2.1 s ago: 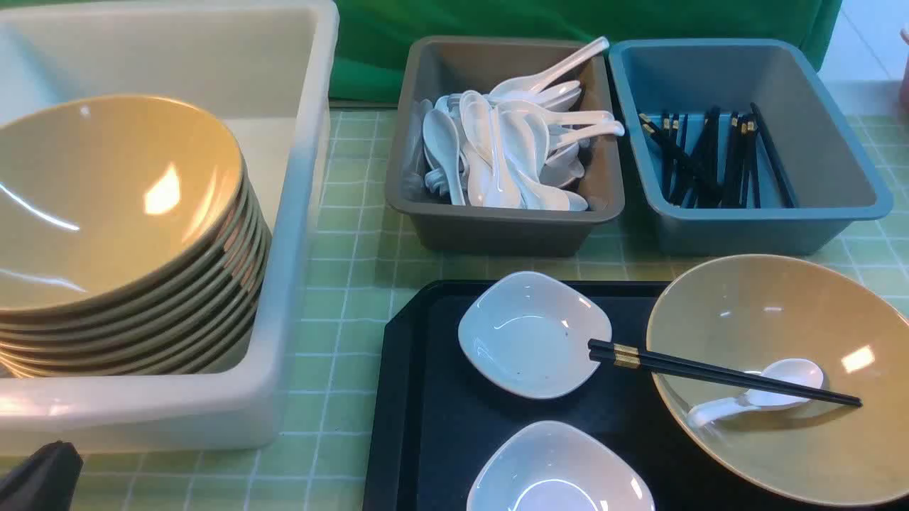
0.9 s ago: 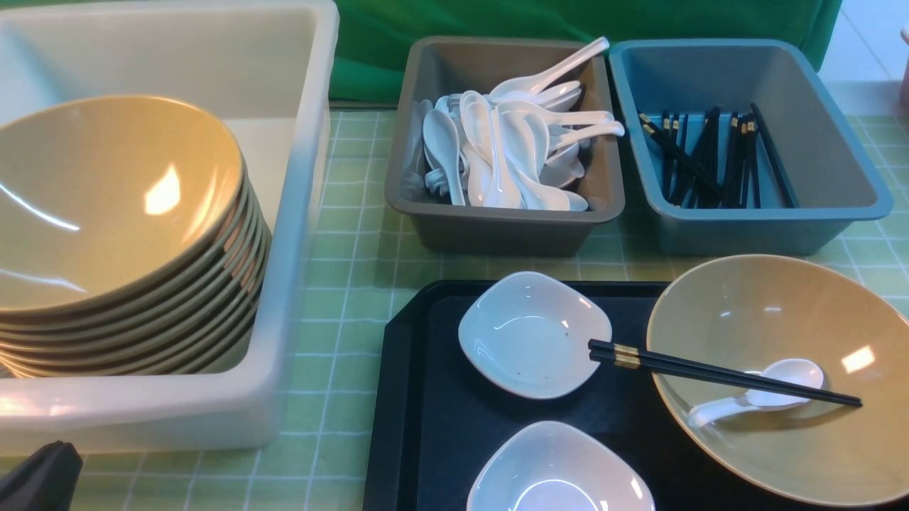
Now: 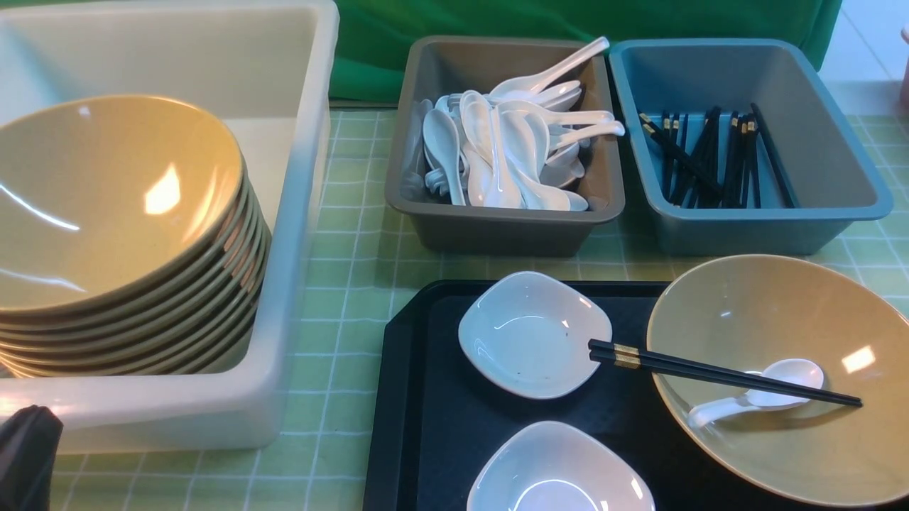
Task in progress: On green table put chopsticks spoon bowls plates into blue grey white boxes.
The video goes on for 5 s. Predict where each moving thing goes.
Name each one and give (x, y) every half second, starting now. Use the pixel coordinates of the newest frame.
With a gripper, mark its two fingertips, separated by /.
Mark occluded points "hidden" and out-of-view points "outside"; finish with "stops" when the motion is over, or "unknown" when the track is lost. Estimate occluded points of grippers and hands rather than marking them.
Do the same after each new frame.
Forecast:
black chopstick with gold band: (724, 372) (724, 372) (724, 372) (724, 372) (724, 372) (724, 372) (725, 372) (728, 372) (737, 356) (739, 348) (730, 351)
black chopstick with gold band: (723, 379) (723, 379) (723, 379) (723, 379) (723, 379) (723, 379) (723, 379) (725, 375) (731, 361) (732, 361) (726, 374)
robot's left gripper: (51, 419)/(51, 419) outside outside (169, 230)/(169, 230) (382, 339)/(382, 340) (408, 338)/(408, 338) (410, 351)/(410, 351) stops
robot's right gripper: outside outside outside outside (773, 379)/(784, 351) (706, 367)/(706, 333) (689, 388)/(686, 344) (685, 382)/(684, 377) (681, 350)/(680, 344) (689, 372)/(688, 367) (695, 389)/(692, 360)

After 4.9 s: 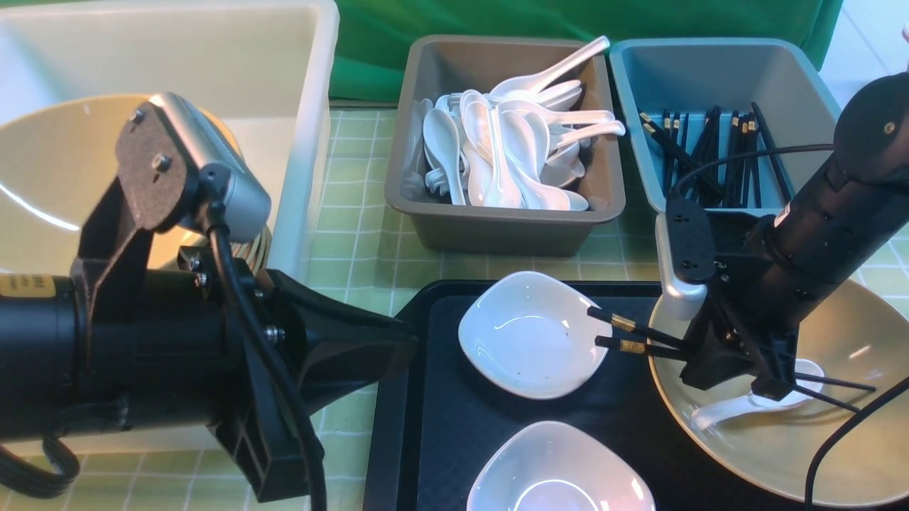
black chopstick with gold band: (730, 351) (728, 354) (726, 358) (726, 359) (726, 358) (724, 359) (720, 356) (730, 352) (753, 227) (774, 108) (748, 102)
black chopstick with gold band: (727, 375) (719, 370) (712, 364) (710, 358) (711, 353) (710, 355) (707, 359) (714, 351) (743, 225) (770, 106) (746, 99)
robot's left gripper: (410, 350)/(410, 350) (411, 364)/(412, 364) (412, 370)/(412, 370) (414, 388)/(414, 388) (414, 388)/(414, 388) (414, 396)/(414, 396) (415, 408)/(415, 408) (415, 409)/(415, 409) (431, 391)/(431, 391) (468, 327)/(468, 327) (465, 315)/(465, 315)
robot's right gripper: (691, 380)/(689, 359) (705, 390)/(701, 355) (711, 364)/(711, 358) (708, 360)/(709, 351) (704, 362)/(707, 341) (700, 368)/(703, 350) (699, 363)/(700, 357) (705, 352)/(706, 346) (703, 246)/(706, 245) (777, 80)/(780, 84) (756, 83)/(759, 90)

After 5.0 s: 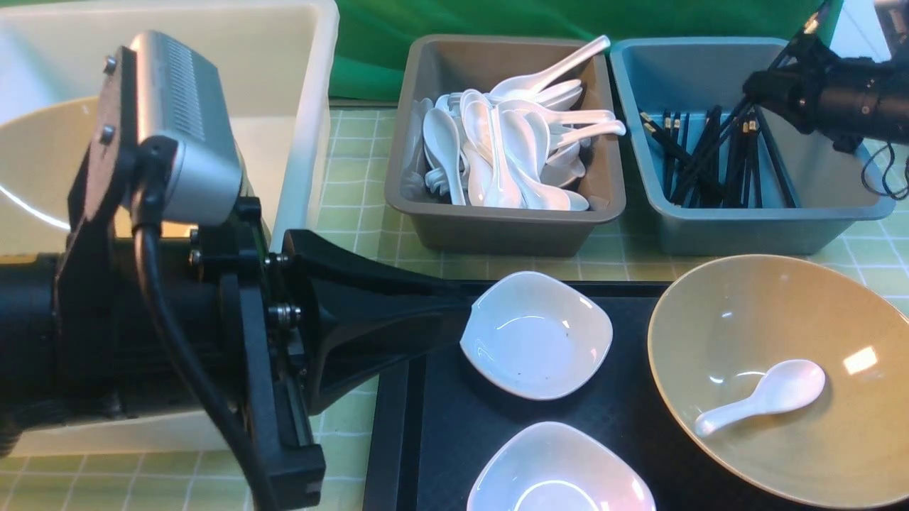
black chopstick with gold band: (748, 102) (710, 159) stops
black chopstick with gold band: (746, 99) (706, 158) stops
white soup spoon: (767, 396) (767, 396) (767, 396) (767, 396) (749, 353) (731, 310) (611, 108) (542, 135) (519, 162) (523, 174) (523, 175)
robot's left gripper: (465, 315)/(465, 315) (462, 306)/(463, 307) (462, 355)/(462, 355) (329, 372)/(329, 373) (337, 341)/(337, 341) (336, 295)/(336, 295) (271, 210)/(271, 210) (270, 259)/(270, 259) (308, 329)/(308, 329) (488, 316)/(496, 319) (608, 363)/(672, 383)
robot's right gripper: (756, 83)/(759, 90) (722, 67)/(735, 82) (700, 159)/(701, 126) (738, 398)/(730, 353) (742, 429)/(733, 389) (727, 395)/(726, 390) (582, 123)/(584, 118) (486, 86)/(500, 78) (588, 33)/(606, 13) outside outside

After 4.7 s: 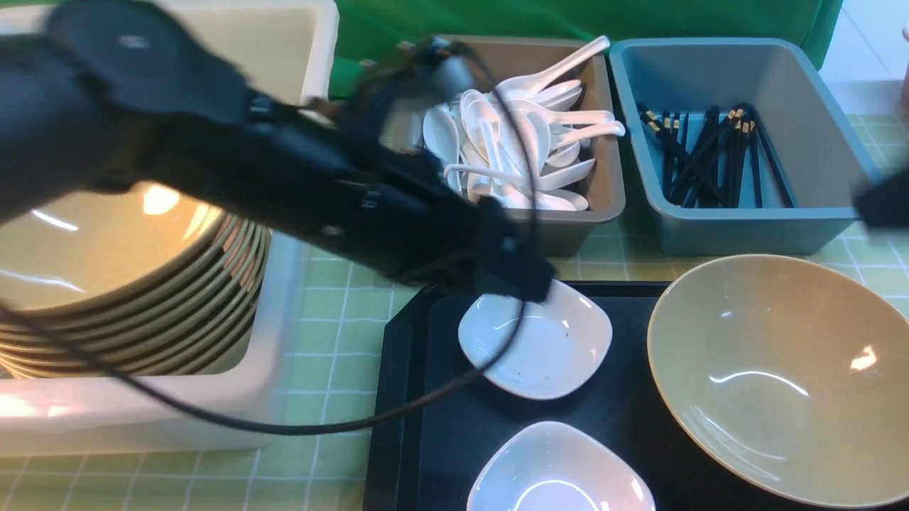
large tan bowl: (793, 380) (791, 391) (790, 401) (719, 229) (339, 161) (156, 158) (97, 172) (82, 184) stops
robot's left gripper: (522, 288)/(549, 294) (639, 345)/(702, 357) (689, 371)/(695, 372) (602, 188)/(603, 188) (186, 163)/(189, 162) outside outside outside outside (135, 127)/(206, 108) (442, 320)/(496, 320)
robot's right gripper: (863, 192)/(865, 189) outside (899, 415)/(902, 406) (841, 369)/(844, 354) (778, 323)/(779, 302) (648, 350)/(649, 329) (647, 351)/(648, 326) (645, 343)/(647, 316) (645, 344)/(647, 315) (645, 346)/(647, 313) (652, 359)/(654, 323)

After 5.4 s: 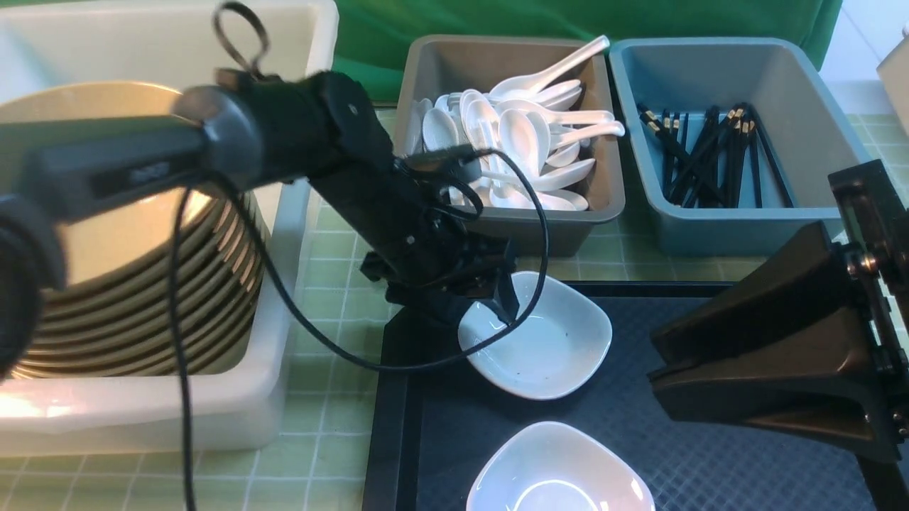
small white dish: (535, 335) (541, 336) (494, 255) hidden hidden hidden hidden hidden hidden hidden hidden
small white dish: (561, 494) (561, 494) (561, 494) (561, 494) (561, 494) (561, 494) (561, 494) (561, 494) (561, 494) (561, 494) (558, 443)
robot's left gripper: (470, 319)/(517, 321) (498, 336)/(500, 336) (447, 240)/(449, 240) outside outside outside outside outside (322, 224)/(391, 233) (505, 437)/(563, 459) (528, 465)/(531, 466)
robot's right gripper: (658, 383)/(659, 344) (659, 388)/(659, 346) (668, 387)/(668, 340) (653, 327)/(657, 279) (634, 308)/(636, 254) (632, 302)/(634, 248) (638, 345)/(637, 289) (647, 386)/(641, 326) (712, 412)/(711, 359) (848, 425)/(844, 356) (857, 432)/(854, 364)

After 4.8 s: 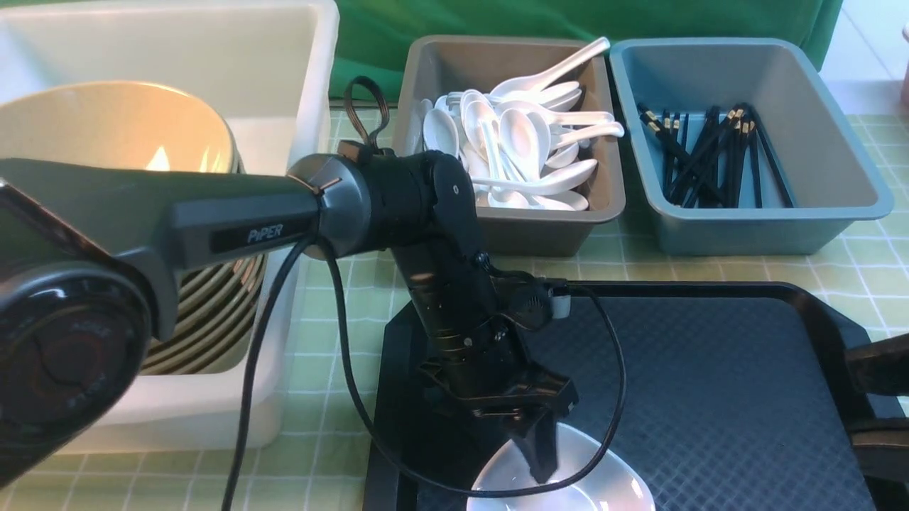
small white dish: (561, 494) (554, 366) (158, 147) hidden hidden hidden hidden hidden hidden hidden hidden
robot's left gripper: (513, 467)/(553, 482) (501, 336)/(503, 336) outside outside outside outside outside (108, 128)/(179, 125) outside outside outside
robot's right gripper: (855, 433)/(850, 363) (856, 425)/(853, 357) (737, 306)/(740, 249) (718, 313)/(718, 306) (716, 291)/(716, 285) (716, 287)/(716, 280) (707, 235)/(708, 226) (719, 161)/(724, 157) outside outside outside

